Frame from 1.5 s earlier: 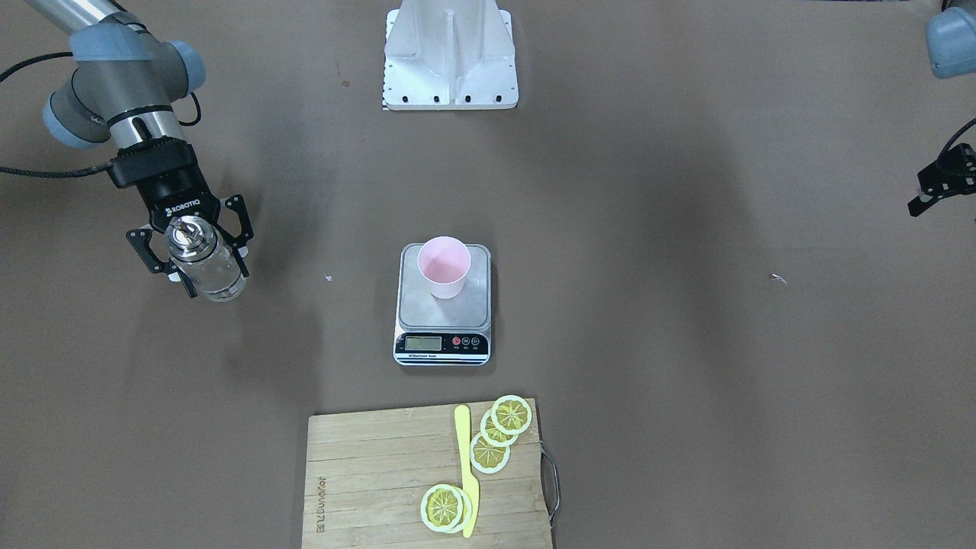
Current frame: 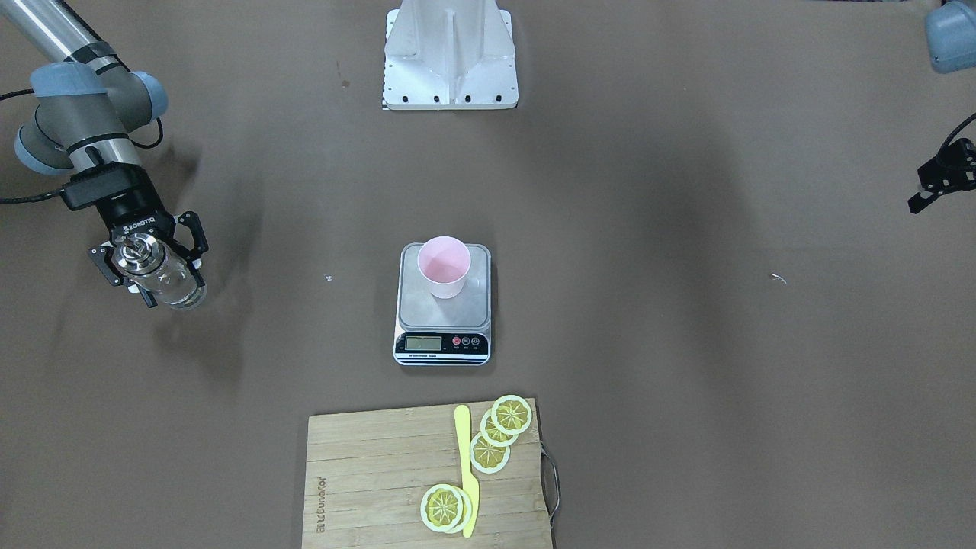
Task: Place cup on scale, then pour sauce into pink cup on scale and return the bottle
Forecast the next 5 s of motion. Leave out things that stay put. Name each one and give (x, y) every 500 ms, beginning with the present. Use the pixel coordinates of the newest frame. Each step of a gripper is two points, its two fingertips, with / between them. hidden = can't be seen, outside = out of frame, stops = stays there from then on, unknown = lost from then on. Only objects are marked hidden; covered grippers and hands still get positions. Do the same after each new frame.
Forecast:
robot's right gripper: (199, 287)/(156, 305) (203, 289)/(161, 306) (209, 289)/(167, 306) (210, 288)/(167, 306) (214, 281)/(157, 304) (205, 278)/(145, 301) (198, 274)/(139, 298) (200, 268)/(141, 290) (187, 254)/(130, 276) (158, 235)/(101, 258) (113, 228)/(52, 249)

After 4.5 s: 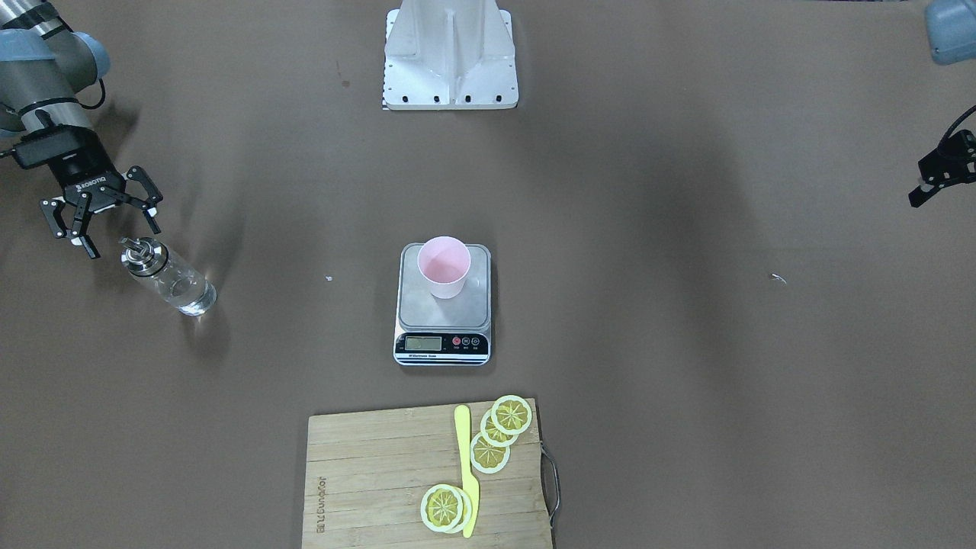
robot's left gripper: outside/(914, 203) outside/(915, 205) outside/(916, 207) outside/(924, 210) outside/(966, 221) outside outside outside stops
robot's right gripper: (160, 236)/(103, 259) (114, 227)/(54, 248) (50, 250)/outside outside outside outside outside outside outside stops

